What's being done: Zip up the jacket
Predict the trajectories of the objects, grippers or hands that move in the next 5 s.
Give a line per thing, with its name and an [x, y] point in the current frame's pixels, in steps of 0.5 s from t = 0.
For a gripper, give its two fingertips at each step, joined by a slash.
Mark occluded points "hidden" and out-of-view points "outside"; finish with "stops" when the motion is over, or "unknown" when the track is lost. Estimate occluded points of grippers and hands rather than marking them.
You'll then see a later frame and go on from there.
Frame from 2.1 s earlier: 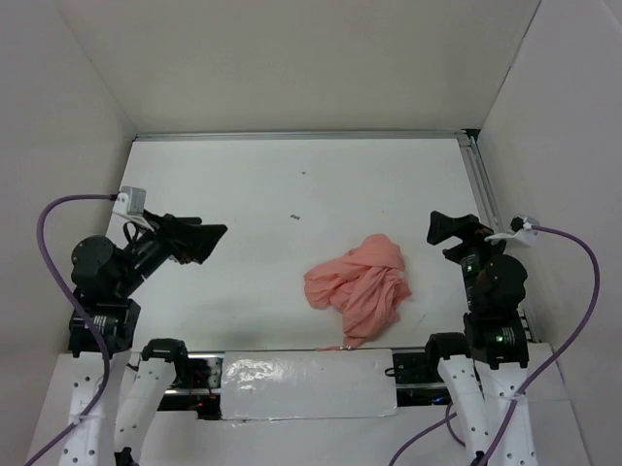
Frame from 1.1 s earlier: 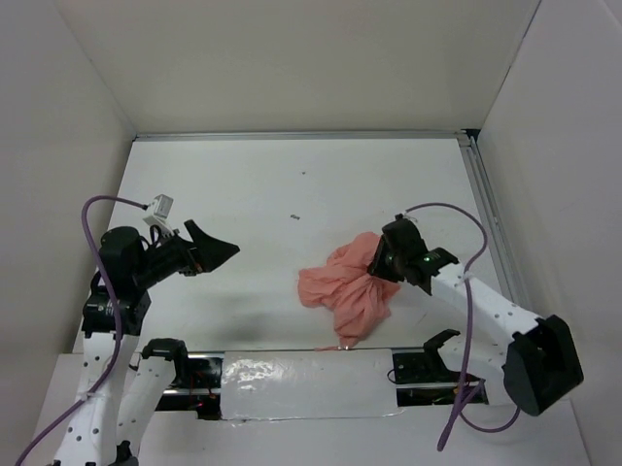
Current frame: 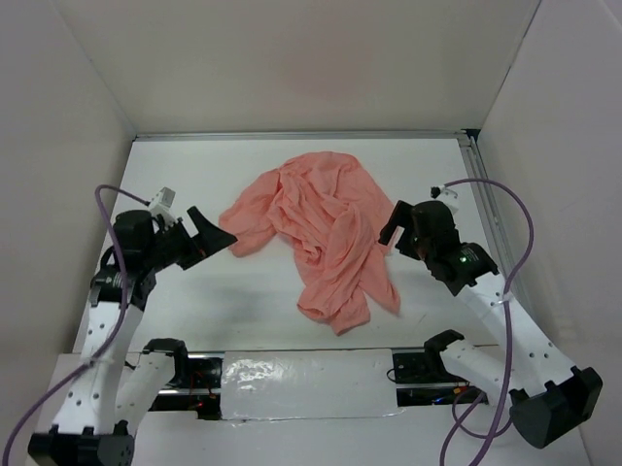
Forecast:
salmon pink hooded jacket: [320, 233] [318, 234] [318, 234] [289, 182] [287, 198] [297, 246] [282, 243] [253, 219] [277, 237] [278, 238] [284, 238]
robot's left gripper: [214, 249]/[235, 237] [242, 210]/[264, 196] [286, 184]/[289, 182] [249, 131]/[249, 131] [179, 153]/[179, 153] [242, 156]/[242, 156] [237, 109]/[237, 109] [343, 200]/[356, 215] [292, 205]/[315, 214] [215, 252]/[239, 238] [220, 246]/[243, 232]
robot's right gripper: [383, 232]/[414, 245] [349, 201]/[380, 207] [318, 188]/[326, 188] [391, 120]/[391, 120] [433, 129]/[433, 129] [377, 167]/[377, 167] [243, 120]/[243, 120] [334, 155]/[357, 165] [353, 169]/[384, 176] [320, 249]/[324, 248] [435, 227]/[444, 242]

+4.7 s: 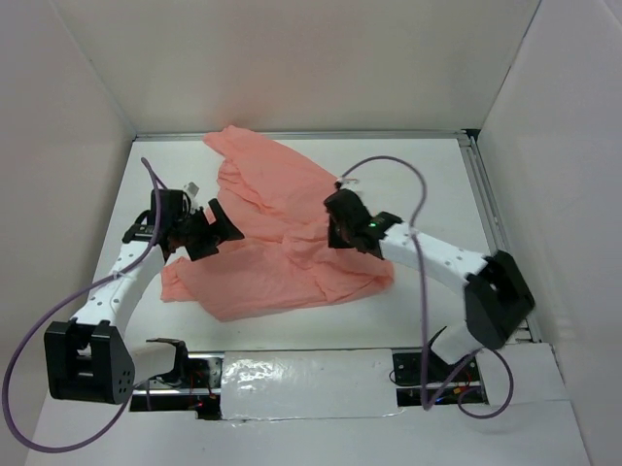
salmon pink hooded jacket: [278, 238] [289, 238] [290, 238] [298, 254] [314, 276] [312, 287] [312, 283] [309, 254] [306, 256] [310, 242] [318, 227]
robot's left gripper: [218, 249]/[242, 235] [220, 237]/[243, 222] [240, 177]/[263, 169] [247, 222]/[268, 212] [282, 305]/[306, 302] [272, 261]/[299, 256] [278, 269]/[304, 263] [277, 214]/[298, 203] [243, 226]/[265, 212] [251, 249]/[275, 238] [257, 257]/[281, 247]
robot's right gripper: [334, 238]/[334, 238] [434, 230]/[451, 260] [359, 246]/[389, 260] [364, 247]/[392, 259] [354, 165]/[377, 177] [352, 227]/[383, 234] [364, 281]/[366, 282] [380, 165]/[380, 165] [360, 243]/[392, 252] [389, 292]/[389, 292] [414, 175]/[425, 180]

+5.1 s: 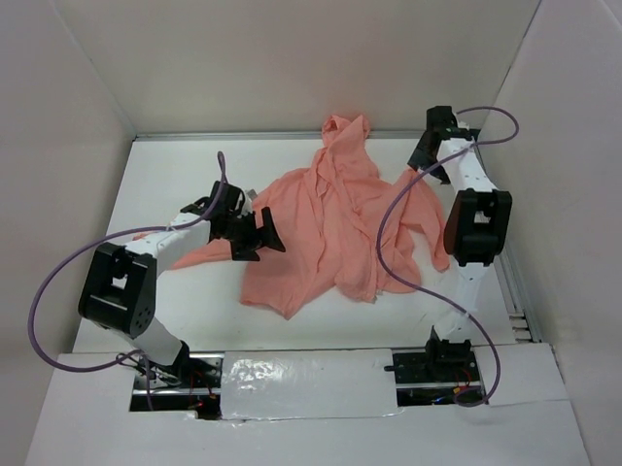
salmon pink hooded jacket: [322, 223] [322, 223] [324, 223] [327, 222] [327, 222] [328, 206] [330, 213] stops
robot's left gripper: [260, 258]/[284, 249] [273, 272]/[298, 267] [281, 293]/[305, 289] [288, 286]/[312, 281] [287, 286]/[311, 281] [298, 252]/[321, 247] [277, 279]/[301, 274] [255, 289]/[280, 281] [258, 289]/[282, 282] [261, 289]/[285, 284] [265, 289]/[289, 285]
robot's right gripper: [417, 171]/[441, 183] [369, 263]/[397, 273] [358, 271]/[372, 276] [361, 268]/[381, 275] [371, 282]/[371, 282] [402, 233]/[402, 233] [361, 271]/[362, 271] [290, 263]/[314, 258] [319, 284]/[343, 283] [315, 289]/[337, 288] [321, 294]/[342, 294]

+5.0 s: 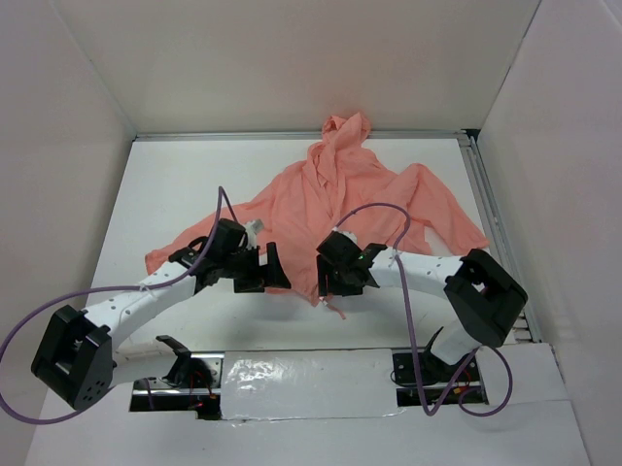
robot's left gripper: [265, 289]/[289, 285] [264, 291]/[289, 287] [270, 290]/[296, 288] [272, 292]/[300, 291] [295, 284]/[321, 297] [293, 291]/[313, 302] [299, 292]/[314, 300] [313, 300]/[313, 300] [312, 274]/[312, 274] [304, 298]/[305, 298] [296, 282]/[298, 283]
robot's right gripper: [321, 294]/[342, 294] [322, 290]/[326, 290] [331, 292]/[333, 292] [334, 295]/[334, 295] [351, 284]/[351, 284] [355, 286]/[355, 286] [357, 290]/[357, 290] [363, 289]/[363, 289] [364, 279]/[364, 279] [330, 273]/[330, 273] [327, 282]/[327, 282]

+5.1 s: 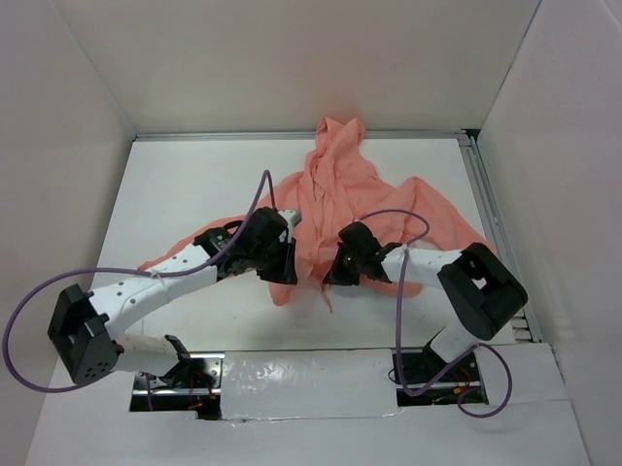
salmon pink hooded jacket: [335, 222] [334, 223] [331, 235] [330, 236] [330, 236] [331, 239] [331, 243] [333, 229] [334, 217] stops
robot's left gripper: [293, 280]/[296, 280] [294, 284]/[294, 284] [304, 329]/[319, 334] [288, 326]/[319, 331] [293, 329]/[313, 333] [318, 334]/[318, 334] [329, 349]/[329, 349] [325, 328]/[325, 328] [303, 262]/[303, 262] [314, 290]/[314, 290] [304, 311]/[319, 311]
robot's right gripper: [327, 281]/[327, 281] [337, 272]/[337, 272] [352, 273]/[352, 273] [354, 276]/[354, 276] [355, 277]/[355, 277] [354, 278]/[354, 278] [353, 277]/[353, 277] [356, 271]/[356, 271] [348, 230]/[348, 230] [347, 238]/[347, 238] [346, 240]/[346, 240]

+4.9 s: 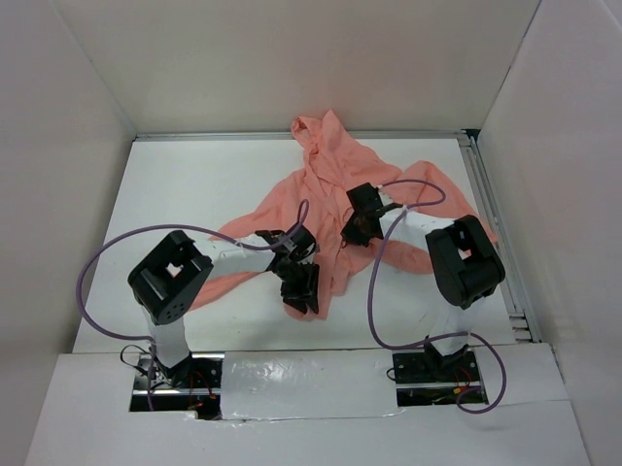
salmon pink hooded jacket: [333, 220] [333, 220] [332, 222] [332, 224] [333, 225] [333, 225] [335, 230] stops
robot's left gripper: [306, 311]/[317, 311] [308, 311]/[329, 311] [310, 316]/[325, 316] [311, 320]/[328, 319] [322, 327]/[325, 327] [323, 320]/[323, 320] [332, 266]/[332, 266] [325, 249]/[325, 249] [321, 247]/[321, 247] [324, 248]/[324, 248] [325, 250]/[325, 250]
robot's right gripper: [346, 240]/[346, 240] [345, 241]/[345, 241] [351, 244]/[351, 244] [354, 249]/[354, 249] [360, 254]/[360, 254] [364, 247]/[364, 247] [352, 251]/[352, 251] [345, 254]/[345, 254] [343, 248]/[343, 248] stops

